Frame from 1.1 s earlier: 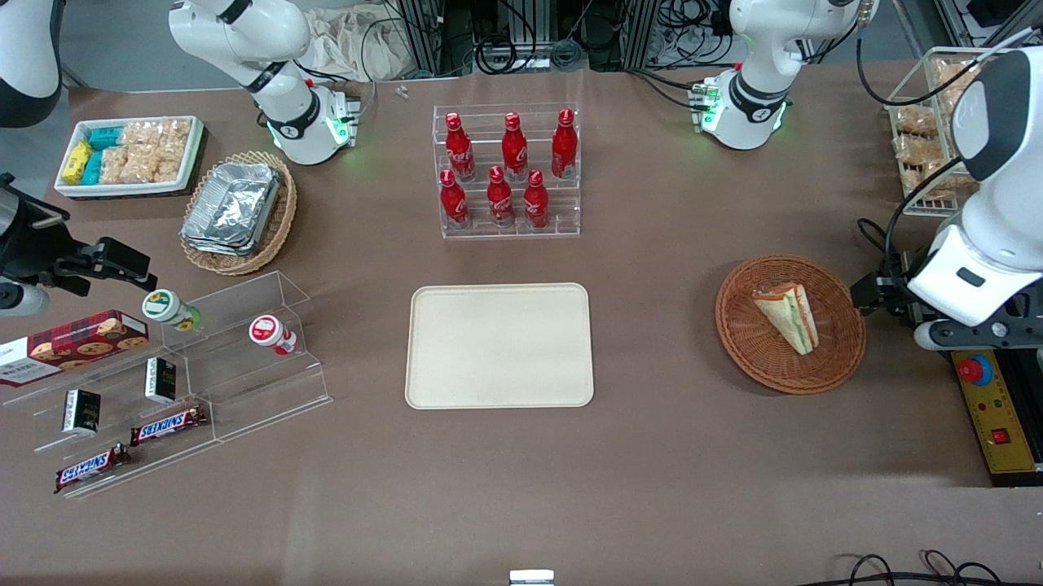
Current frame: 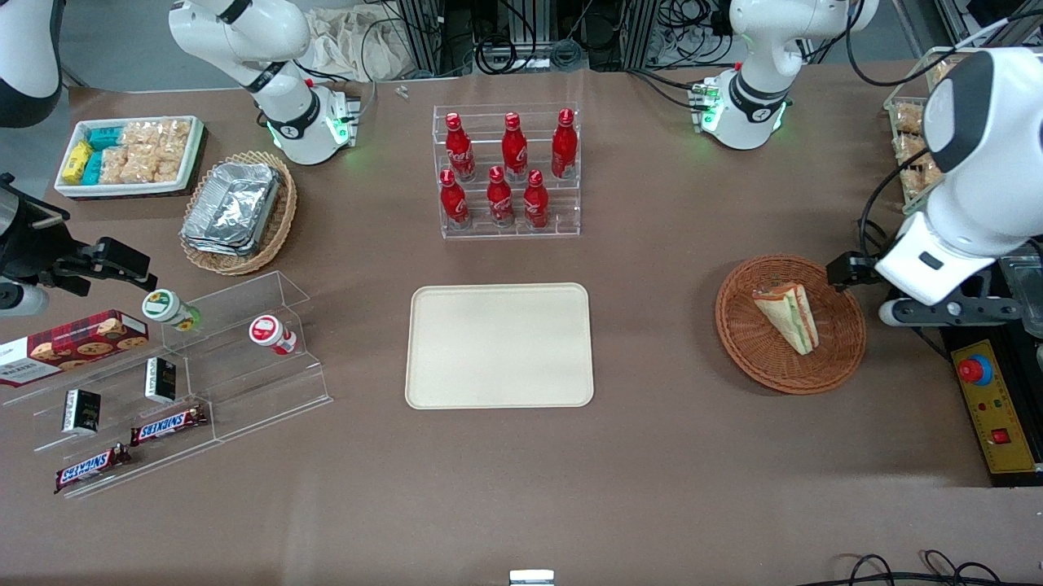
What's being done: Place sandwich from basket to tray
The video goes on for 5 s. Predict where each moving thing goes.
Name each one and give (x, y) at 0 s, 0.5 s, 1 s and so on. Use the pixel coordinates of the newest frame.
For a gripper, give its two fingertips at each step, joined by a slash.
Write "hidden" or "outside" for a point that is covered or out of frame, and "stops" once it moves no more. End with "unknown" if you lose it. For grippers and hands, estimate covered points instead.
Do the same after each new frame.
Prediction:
triangular sandwich: (789, 314) (789, 314) (789, 314) (789, 314) (789, 314) (791, 315) (808, 316) (808, 319) (737, 325) (650, 339) (563, 353)
right gripper: (877, 304)/(916, 290) (852, 306)/(888, 291) (827, 308)/(860, 293) (804, 312)/(833, 297) (791, 326)/(818, 312) (788, 329)/(813, 315) (810, 330)/(831, 319) (810, 332)/(834, 322) (730, 334)/(755, 330) (641, 350)/(666, 348) (552, 365)/(577, 365)

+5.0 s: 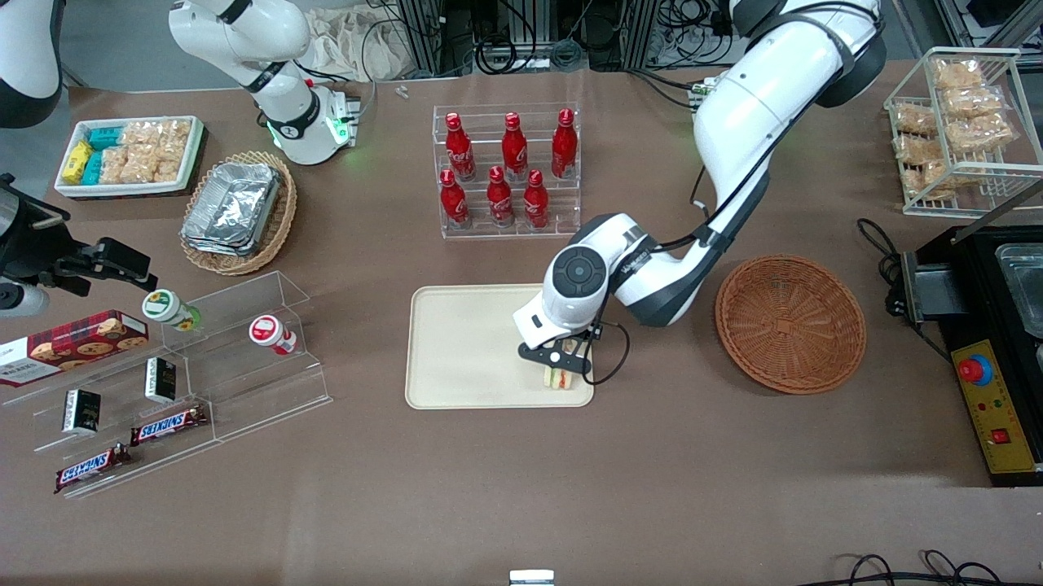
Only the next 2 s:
right gripper: (548, 366)/(572, 366) (546, 372)/(573, 373) (666, 359)/(699, 357) (805, 344)/(843, 337) (900, 334)/(942, 324)

